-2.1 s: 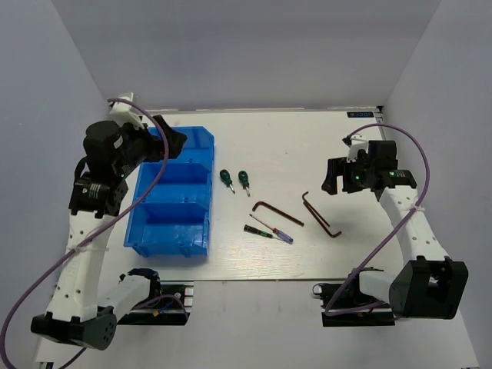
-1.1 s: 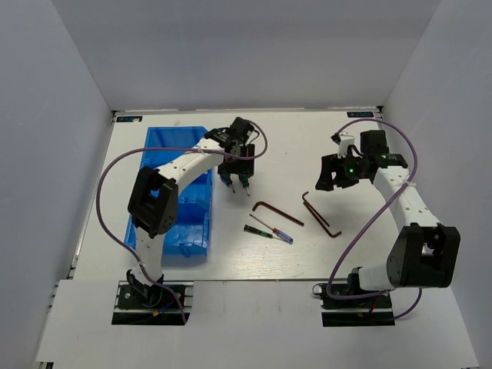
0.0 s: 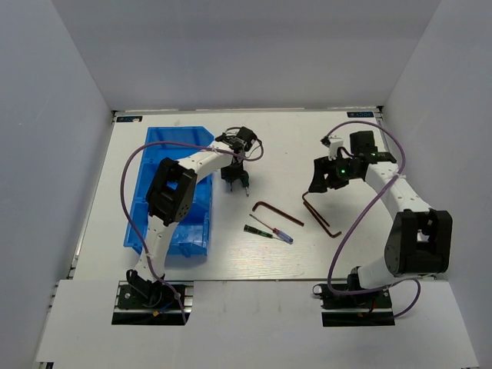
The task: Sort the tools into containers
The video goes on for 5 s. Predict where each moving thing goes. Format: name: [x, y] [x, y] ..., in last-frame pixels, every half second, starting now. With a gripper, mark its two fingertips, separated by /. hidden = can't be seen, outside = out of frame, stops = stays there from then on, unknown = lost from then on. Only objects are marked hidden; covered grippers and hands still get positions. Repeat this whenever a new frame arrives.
stubby green screwdriver: [230, 179] [219, 157] [191, 154] hidden hidden [184, 152] stops
stubby green screwdriver: [244, 182] [244, 182] [244, 182] [245, 182] [232, 165] [203, 139] [194, 154] stops
robot's left gripper: [227, 179]/[233, 178] [202, 130]/[209, 128] [175, 135]/[185, 132] [166, 136]/[180, 131] [185, 160]/[200, 158] [185, 181]/[199, 180] [186, 186]/[202, 185] [221, 196]/[221, 196] [255, 212]/[269, 210] [280, 206]/[289, 201] [277, 214]/[286, 210]
robot's right gripper: [309, 190]/[322, 186] [275, 179]/[283, 174] [244, 172]/[255, 166] [235, 181]/[247, 175] [230, 170]/[237, 166] [196, 143]/[200, 137] [194, 154]/[201, 144] [247, 119]/[247, 119] [307, 196]/[315, 193] [324, 196]/[333, 194] [325, 203]/[334, 203]

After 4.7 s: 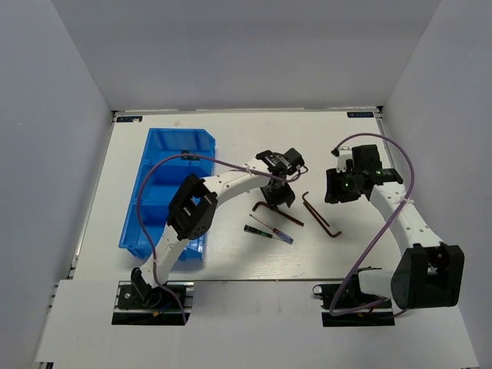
large brown hex key: [278, 212] [278, 212] [275, 213] [269, 208] [242, 183] [193, 193] [179, 186] [177, 187] [177, 189] hidden [177, 189]
medium brown hex key: [321, 221] [321, 221] [321, 221] [321, 221] [321, 221] [321, 221] [321, 221] [321, 221] [321, 221] [309, 211] [251, 188]
robot's left gripper: [278, 211]/[287, 207] [276, 214]/[285, 210] [276, 214]/[277, 213] [269, 211]/[269, 211] [242, 180]/[242, 180] [188, 191]/[188, 191] [172, 177]/[172, 176] [171, 179]/[185, 166] [173, 183]/[192, 172] [183, 196]/[202, 189] [179, 175]/[195, 171]
robot's right gripper: [326, 200]/[335, 198] [326, 207]/[335, 206] [329, 208]/[337, 208] [329, 207]/[337, 207] [328, 209]/[336, 209] [320, 214]/[326, 213] [316, 215]/[321, 213] [320, 220]/[322, 219] [319, 227]/[323, 224] [320, 223]/[320, 223] [248, 175]/[248, 175]

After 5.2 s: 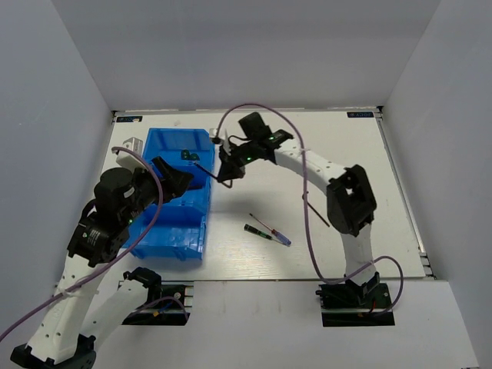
medium brown hex key: [214, 176] hidden hidden hidden hidden hidden hidden hidden hidden [174, 192] [174, 192]
thin brown hex key: [314, 210] hidden [314, 210] [314, 210] [314, 210] [314, 208] [237, 170] hidden hidden hidden hidden
robot's left gripper: [176, 179]/[192, 174] [180, 185]/[191, 182] [211, 191]/[211, 191] [241, 220]/[255, 217] [252, 228]/[267, 225] [243, 211]/[259, 206] [221, 194]/[236, 188] [211, 188]/[225, 181] [223, 188]/[224, 187] [239, 225]/[253, 219] [234, 234]/[250, 226]
robot's right gripper: [217, 178]/[217, 178] [178, 173]/[179, 170] [225, 151]/[225, 151] [313, 215]/[320, 210] [313, 215]/[319, 211] [314, 210]/[314, 210] [243, 174]/[243, 174] [192, 180]/[192, 180] [194, 179]/[196, 175] [276, 202]/[280, 198] [279, 234]/[285, 227]

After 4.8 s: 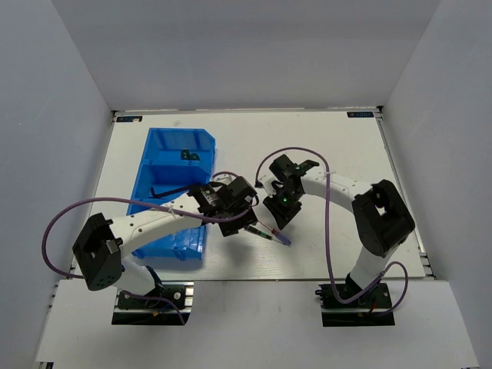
blue-handled screwdriver: [272, 231] [272, 231] [270, 228] [211, 205] hidden [165, 244] stops
robot's left gripper: [238, 231]/[254, 223] [232, 235]/[247, 227] [232, 236]/[245, 228] [236, 185]/[246, 185] [233, 184]/[243, 187] [223, 190]/[224, 190] [269, 202]/[284, 208] [266, 219]/[273, 237] [253, 227]/[257, 240] [250, 226]/[250, 226] [202, 209]/[203, 209]
robot's right gripper: [280, 228]/[284, 223] [276, 237]/[281, 231] [277, 232]/[277, 232] [214, 207]/[214, 205] [177, 234]/[178, 231] [184, 207]/[185, 207] [266, 174]/[275, 168] [308, 189]/[318, 185] [319, 186]/[328, 183] [323, 188]/[329, 187] [322, 193]/[326, 193]

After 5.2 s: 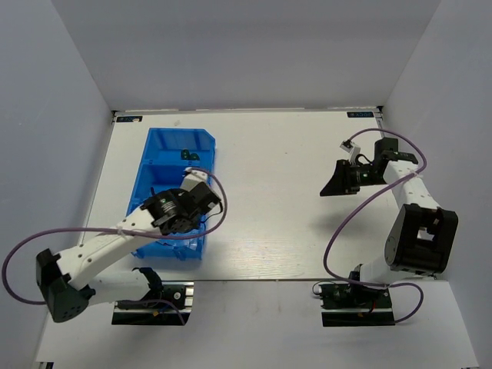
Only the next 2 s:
robot's left gripper: [183, 217]/[184, 218] [166, 242]/[167, 242] [171, 223]/[190, 205] [171, 197]/[198, 187] [179, 221]/[192, 205]
robot's right gripper: [321, 193]/[325, 193] [320, 192]/[324, 192] [318, 197]/[324, 197] [317, 201]/[321, 200] [313, 202]/[317, 202]

